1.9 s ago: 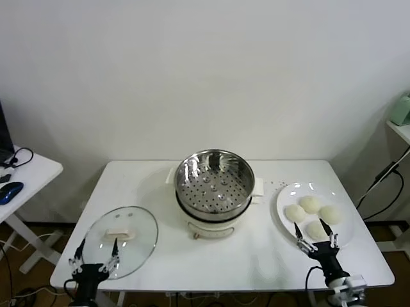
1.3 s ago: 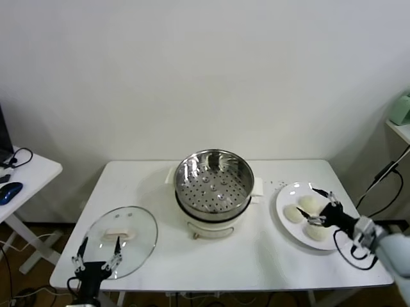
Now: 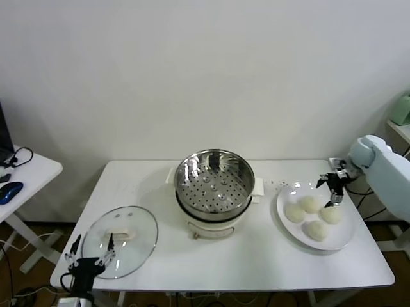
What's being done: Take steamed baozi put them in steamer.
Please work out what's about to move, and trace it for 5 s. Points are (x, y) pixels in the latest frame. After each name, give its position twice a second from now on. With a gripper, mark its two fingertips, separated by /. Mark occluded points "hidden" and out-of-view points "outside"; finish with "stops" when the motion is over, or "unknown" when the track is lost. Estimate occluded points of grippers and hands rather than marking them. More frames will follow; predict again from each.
white steamed baozi: (310, 204) (310, 204) (310, 204) (309, 204) (308, 184) (273, 151) (238, 153) (221, 166) (220, 168) (220, 171) (219, 172)
robot's right gripper: (315, 190)/(322, 210) (309, 194)/(316, 214) (307, 196)/(313, 214) (306, 196)/(311, 213) (300, 170)/(308, 187) (259, 140)/(275, 154) (221, 155)/(241, 162) (209, 168)/(228, 171) (208, 173)/(228, 175) (207, 174)/(229, 175) (226, 159)/(249, 164)

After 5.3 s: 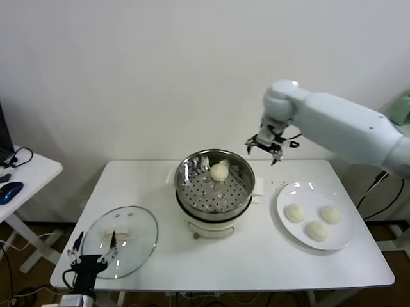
white steamed baozi: (295, 213) (295, 213) (295, 213) (295, 213) (294, 213) (294, 212) (294, 203) (279, 170) (250, 149) (211, 162) (200, 178)
robot's left gripper: (81, 235)/(112, 233) (81, 236)/(111, 235) (79, 240)/(110, 239) (78, 241)/(109, 239) (78, 243)/(109, 241) (78, 244)/(109, 241) (78, 243)/(109, 241) (82, 239)/(113, 237) (82, 234)/(113, 232) (75, 234)/(108, 232) (74, 237)/(106, 234)
robot's right gripper: (255, 157)/(276, 171) (289, 178)/(300, 200) (297, 194)/(304, 215) (293, 203)/(299, 223) (291, 203)/(297, 223) (291, 205)/(296, 222) (292, 197)/(296, 214) (281, 154)/(284, 171) (247, 138)/(248, 156) (205, 157)/(208, 175) (196, 174)/(200, 191)

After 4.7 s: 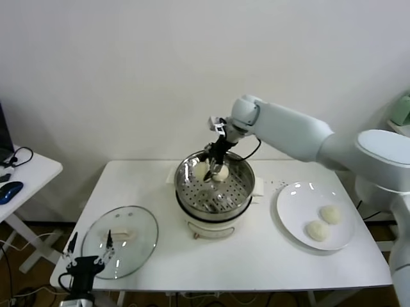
white steamed baozi: (202, 171) (198, 184) (197, 187) stops
robot's left gripper: (75, 235)/(107, 232) (74, 237)/(106, 233) (74, 239)/(106, 235) (75, 240)/(106, 236) (75, 241)/(106, 236) (76, 237)/(107, 233) (89, 232)/(119, 232) (93, 236)/(124, 237) stops
robot's right gripper: (199, 165)/(203, 183) (195, 177)/(199, 194) (195, 181)/(199, 198) (196, 180)/(200, 199) (203, 172)/(208, 192) (252, 167)/(262, 188) (303, 195)/(315, 218) (320, 216)/(332, 239) (317, 219)/(328, 242) (311, 221)/(322, 243) (312, 223)/(321, 242)

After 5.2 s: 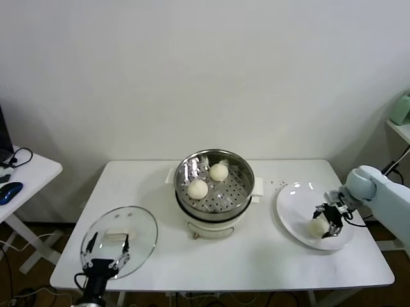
white steamed baozi: (319, 228) (305, 199) (272, 172) (233, 179) (218, 193) (217, 201) stops
robot's left gripper: (95, 235)/(125, 236) (99, 232)/(129, 233) (103, 232)/(132, 235) (103, 232)/(133, 234) (103, 234)/(132, 237) (104, 237)/(133, 239) (105, 238)/(133, 241) (104, 238)/(133, 241) (107, 237)/(136, 240) (110, 232)/(139, 235) (114, 231)/(142, 234)
robot's right gripper: (312, 220)/(321, 239) (302, 191)/(313, 210) (260, 164)/(281, 177) (219, 175)/(241, 179) (204, 197)/(226, 196) (206, 207)/(227, 204) (206, 209)/(228, 206) (207, 205)/(232, 203) (218, 182)/(244, 186) (277, 165)/(296, 184) (318, 185)/(331, 207)

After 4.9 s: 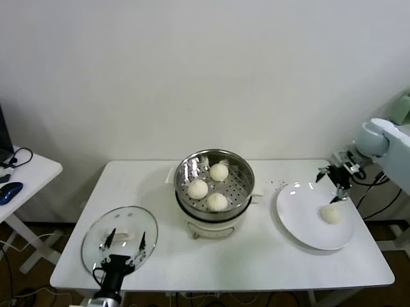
white steamed baozi: (331, 214) (331, 214) (331, 214) (331, 214) (330, 212) (321, 194) (287, 156) (249, 154) (235, 170) (236, 179) (236, 185)
robot's left gripper: (113, 231)/(141, 234) (112, 235)/(141, 238) (109, 237)/(138, 239) (109, 238)/(137, 240) (110, 238)/(138, 241) (110, 236)/(139, 238) (115, 232)/(144, 234) (125, 227)/(154, 231) stops
robot's right gripper: (314, 182)/(327, 203) (334, 200)/(345, 222) (331, 203)/(341, 224) (326, 206)/(336, 227) (327, 208)/(335, 225) (322, 193)/(327, 209) (289, 150)/(292, 166) (246, 145)/(248, 161) (232, 168)/(234, 183) (233, 179)/(235, 194) (235, 180)/(237, 195)

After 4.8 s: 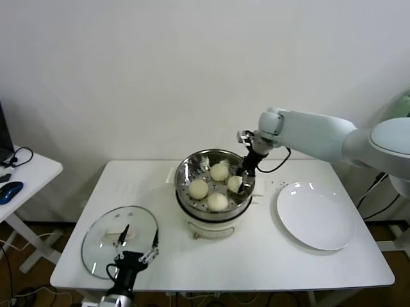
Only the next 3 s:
robot's left gripper: (127, 227)/(155, 231) (127, 227)/(155, 231) (124, 226)/(152, 230) (111, 220)/(140, 222) (104, 218)/(133, 220) (100, 216)/(130, 218) (95, 218)/(124, 219)
robot's right gripper: (236, 179)/(238, 194) (232, 177)/(235, 195) (231, 169)/(234, 188) (242, 157)/(242, 177) (250, 149)/(241, 169) (275, 152)/(256, 166) (306, 189)/(282, 194)

